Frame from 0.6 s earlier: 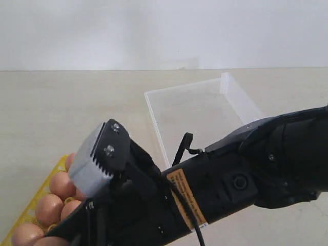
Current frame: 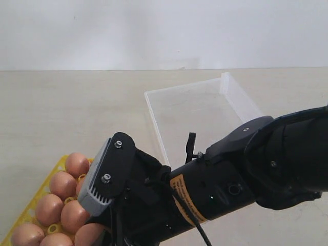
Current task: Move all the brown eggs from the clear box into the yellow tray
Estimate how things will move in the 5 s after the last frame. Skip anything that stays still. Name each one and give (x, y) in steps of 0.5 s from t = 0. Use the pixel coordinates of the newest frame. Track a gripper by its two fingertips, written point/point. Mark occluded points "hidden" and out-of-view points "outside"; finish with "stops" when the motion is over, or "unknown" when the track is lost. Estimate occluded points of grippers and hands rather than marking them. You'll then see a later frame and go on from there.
brown egg: (91, 238) (96, 240) (102, 243) (106, 245) (103, 245) (89, 245) stops
robot's right gripper: outside/(87, 232) outside/(102, 235) outside outside/(102, 245) outside/(103, 245) outside/(104, 241) outside/(103, 241) (100, 149)/(120, 121) outside outside outside

